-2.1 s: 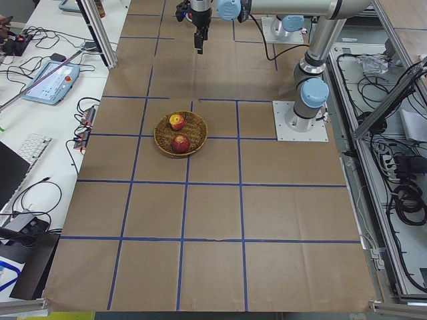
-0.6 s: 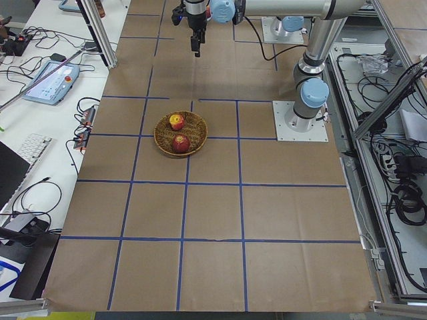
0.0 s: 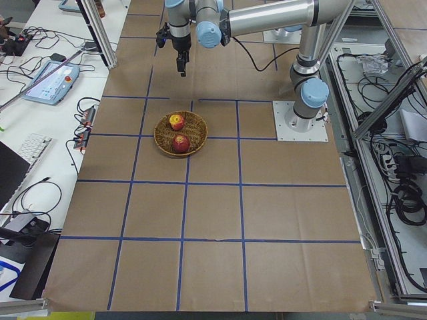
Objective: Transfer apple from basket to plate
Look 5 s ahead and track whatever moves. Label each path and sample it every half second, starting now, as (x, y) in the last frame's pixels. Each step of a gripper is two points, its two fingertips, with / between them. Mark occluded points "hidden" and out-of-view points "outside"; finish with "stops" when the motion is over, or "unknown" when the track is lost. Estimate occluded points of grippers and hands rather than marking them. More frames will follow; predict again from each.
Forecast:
red and yellow apple: (177, 122) (177, 122) (177, 122) (177, 122) (177, 122) (177, 119) (178, 107) (184, 86) (191, 64) (192, 63) (194, 62)
robot's left gripper: (184, 76)/(187, 63) (176, 96)/(180, 82) (168, 116)/(174, 103) (171, 125)/(176, 111) (175, 129)/(179, 115) (174, 130)/(178, 118) (177, 112)/(179, 103) (189, 80)/(187, 73) (192, 69)/(190, 63) (194, 69)/(191, 63) (195, 68)/(193, 62)

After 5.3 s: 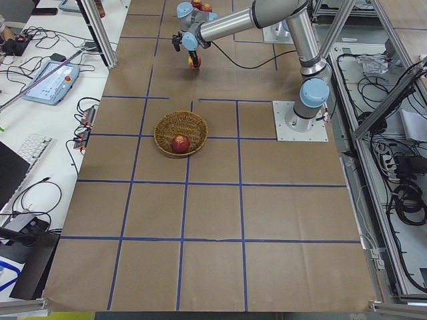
red and yellow apple: (195, 62) (195, 62) (195, 62) (195, 62) (195, 62) (195, 62) (195, 62) (195, 62) (195, 62) (195, 62) (195, 51)
robot's left gripper: (196, 68)/(194, 62) (197, 68)/(194, 61) (195, 66)/(192, 56) (184, 62)/(182, 50) (183, 60)/(184, 48) (187, 53)/(190, 40) (190, 53)/(192, 40) stops
robot's right gripper: outside outside outside outside (201, 6)/outside (196, 29)/(198, 19) (192, 48)/(193, 38) (193, 61)/(194, 51) (196, 68)/(196, 58) (196, 68)/(197, 59) (195, 64)/(195, 58)

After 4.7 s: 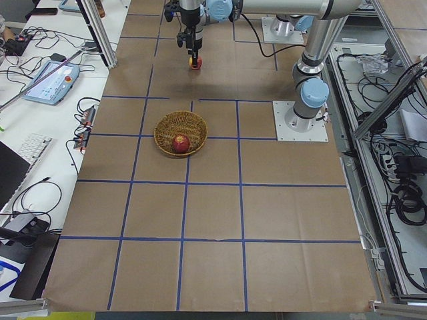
red and yellow apple: (195, 62) (194, 43) (193, 26) hidden hidden hidden hidden hidden hidden hidden hidden
robot's right gripper: (196, 67)/(196, 60) (194, 59)/(194, 53) (194, 28)/(194, 22) (197, 1)/outside outside (202, 2)/outside (202, 3)/outside (202, 4)/outside (201, 3)/outside outside outside

